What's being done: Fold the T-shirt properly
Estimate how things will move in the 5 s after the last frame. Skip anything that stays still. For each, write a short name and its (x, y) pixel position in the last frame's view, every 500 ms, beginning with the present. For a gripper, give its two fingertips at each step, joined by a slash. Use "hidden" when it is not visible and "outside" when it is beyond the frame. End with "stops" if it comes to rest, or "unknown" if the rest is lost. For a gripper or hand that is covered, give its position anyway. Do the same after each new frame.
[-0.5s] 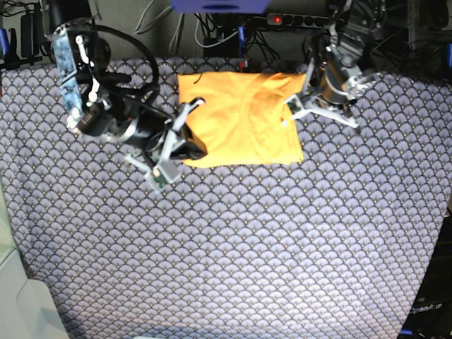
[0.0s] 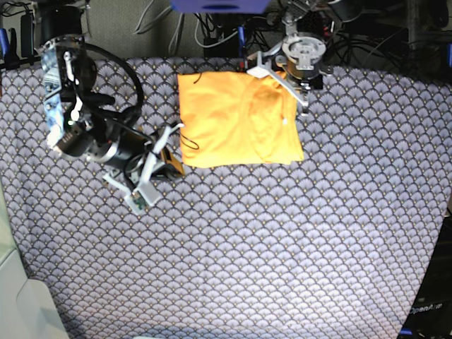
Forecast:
yellow T-shirt: (240, 119) (234, 124) (227, 130) (224, 133) (225, 132) (227, 131) (229, 129) (230, 127) (227, 129) (222, 129) (223, 130)
robot's left gripper: (301, 88)/(301, 87) (301, 86)/(301, 86) (288, 125)/(288, 125) (338, 134)/(338, 134) (301, 105)/(301, 105) (277, 126)/(277, 126) (288, 154)/(288, 154) (325, 157)/(325, 157) (283, 141)/(283, 141) (262, 164)/(262, 164) (270, 183)/(270, 183)
robot's right gripper: (181, 173)/(180, 174) (181, 174)/(180, 174) (178, 170)/(177, 170) (156, 193)/(155, 194) (153, 192)/(152, 192) (177, 154)/(176, 155) (181, 115)/(180, 115) (164, 128)/(163, 129) (167, 124)/(166, 125) (182, 84)/(181, 85) (188, 82)/(187, 83)

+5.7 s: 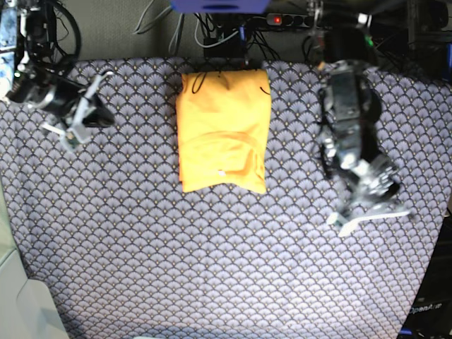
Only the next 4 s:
robot's left gripper: (374, 199)/(374, 199) (434, 131)/(434, 131) (419, 72)/(419, 72) (387, 25)/(387, 25) (341, 5)/(341, 5) outside outside (279, 6)/(279, 6) (301, 14)/(301, 14)
robot's right gripper: (115, 123)/(115, 123) (53, 94)/(52, 95) (43, 57)/(42, 58) (46, 20)/(45, 20) (67, 2)/(66, 2) outside outside outside outside

